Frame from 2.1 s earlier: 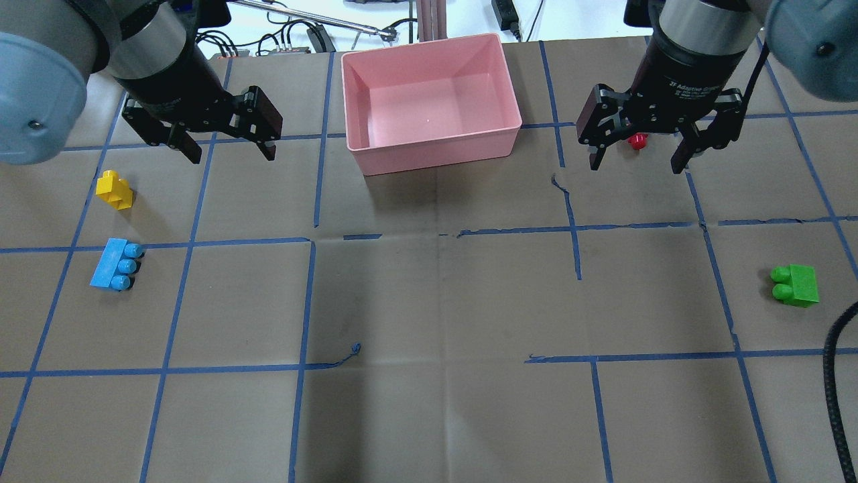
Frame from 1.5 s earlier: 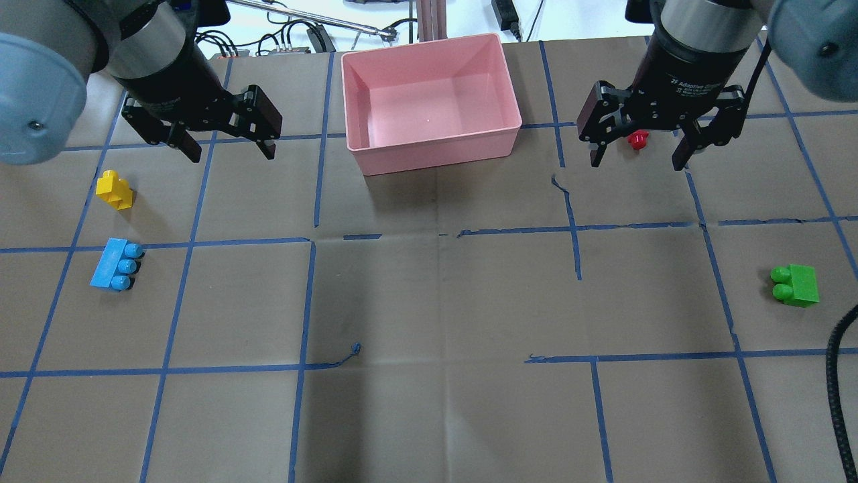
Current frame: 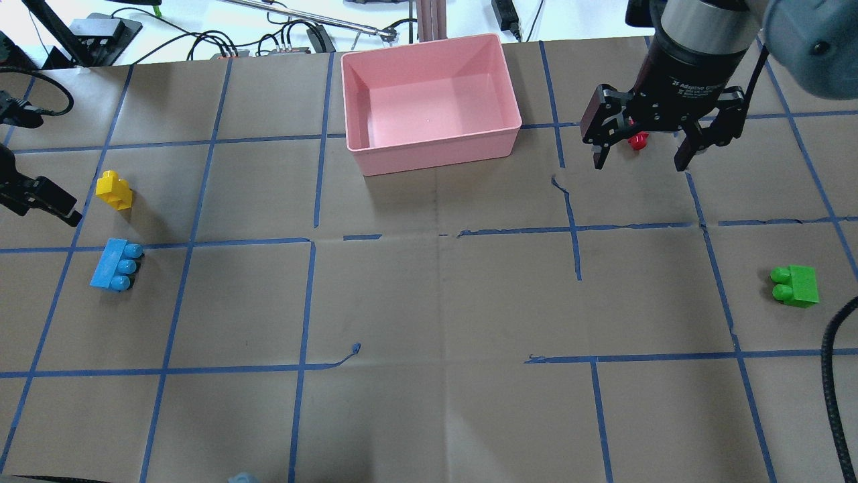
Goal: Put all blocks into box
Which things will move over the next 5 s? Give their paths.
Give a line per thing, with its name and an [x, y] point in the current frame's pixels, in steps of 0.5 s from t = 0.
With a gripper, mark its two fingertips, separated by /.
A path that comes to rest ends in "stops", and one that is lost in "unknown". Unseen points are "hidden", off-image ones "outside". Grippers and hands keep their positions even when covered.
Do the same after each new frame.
blue block: [117, 264] [117, 264] [117, 266] [113, 266] [108, 260] [112, 225] [178, 159] [276, 104] [355, 86] [384, 110] [391, 117]
green block: [795, 284] [795, 284] [795, 284] [795, 284] [795, 284] [795, 284] [795, 285] [796, 286] [798, 286] [817, 276] [836, 219]
robot's left gripper: [31, 213]/[79, 222] [66, 243]/[107, 252] [98, 250]/[136, 258] [110, 258]/[142, 265] [112, 257]/[137, 261] [107, 223]/[132, 224] [173, 155]/[202, 148] [272, 96]/[302, 92] [346, 80]/[375, 75] [353, 81]/[393, 73] [293, 71]/[336, 61]
robot's right gripper: [599, 164]/[673, 166] [671, 153]/[742, 152] [838, 160]/outside [857, 214]/outside [798, 250]/[853, 248] [776, 263]/[830, 266] [764, 276]/[817, 283] [766, 281]/[819, 289] [775, 288]/[815, 294] [790, 283]/[827, 288] [818, 224]/outside

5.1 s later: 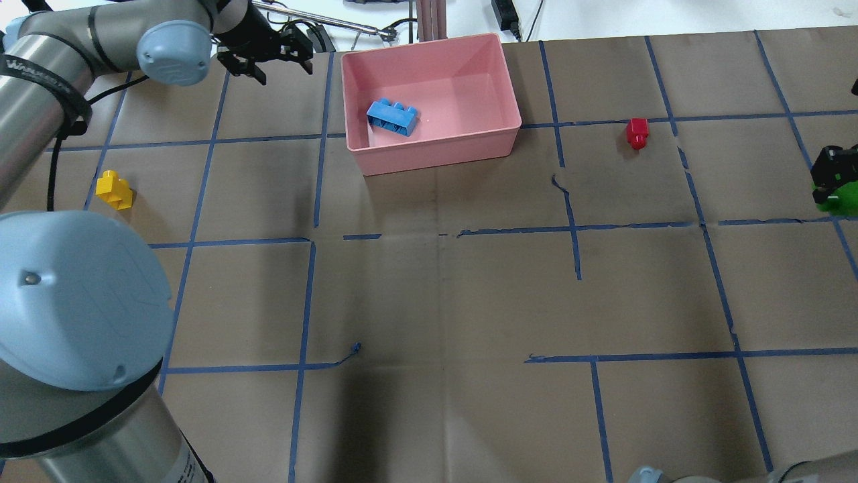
yellow block: [114, 190] [114, 190] [114, 190] [114, 193] [113, 186] [152, 149] [220, 123] [284, 128] [349, 133] [386, 136] [386, 136]
green block: [842, 199] [745, 119] [580, 88] [479, 86] [448, 104] [440, 112] stops
robot's left gripper: [262, 80]/[304, 69] [116, 136]/[159, 127] [81, 180]/[124, 177] [91, 194]/[130, 192] [103, 192]/[119, 191] [138, 157]/[155, 155] [238, 98]/[254, 90] [332, 81]/[347, 72] [350, 97]/[380, 83] [311, 94]/[359, 74] [261, 100]/[319, 93]
robot's right gripper: [815, 197]/[857, 199] [717, 109]/[760, 108] [548, 84]/[585, 79] [457, 95]/[489, 90] [437, 100]/[467, 96] [427, 74]/[474, 70] [507, 53]/[558, 51] [593, 73]/[643, 75] [610, 121]/[655, 125] [613, 138]/[657, 144] [619, 136]/[648, 141]

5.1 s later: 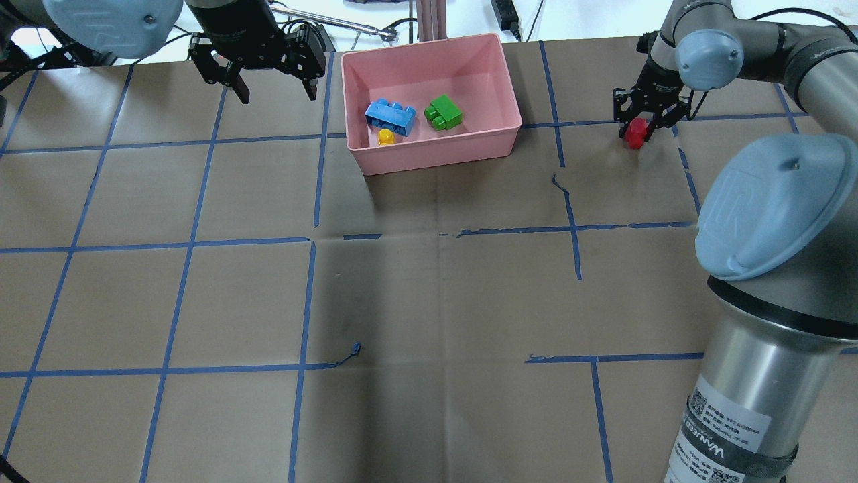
red block: [637, 131] [646, 113] [630, 73] [548, 52] [471, 72] [442, 86] [438, 88] [440, 91] hidden hidden hidden
robot's left gripper: [250, 101]/[310, 97] [206, 137]/[270, 130] [189, 149]/[255, 142] [184, 141]/[252, 133] stops
robot's right gripper: [621, 136]/[644, 139] [632, 126]/[649, 128] [635, 77]/[654, 79] [529, 54]/[549, 55] [450, 83]/[468, 84] [434, 95]/[463, 97] [429, 92]/[476, 92] [433, 103]/[476, 88] [441, 101]/[483, 86] [499, 85]/[546, 75] [565, 83]/[621, 76]

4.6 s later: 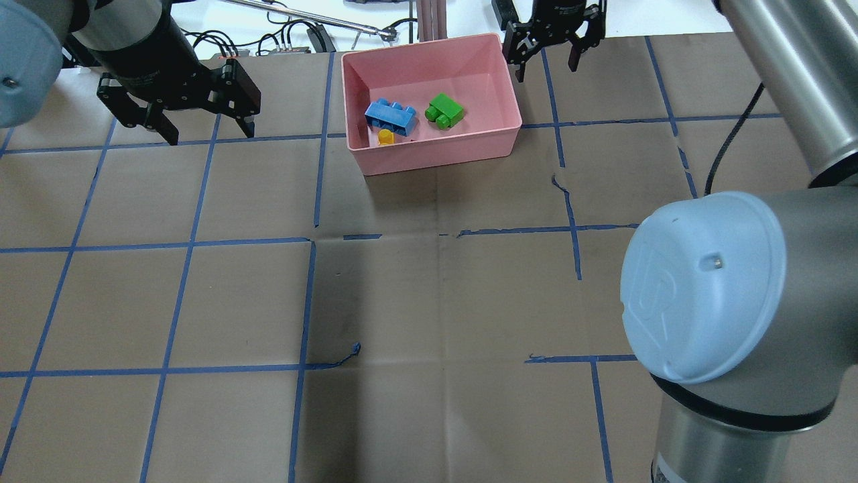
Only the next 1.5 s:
robot's right gripper: [520, 81]/[569, 71] [574, 92]/[633, 86] [591, 126]/[662, 125] [586, 130]/[659, 130]

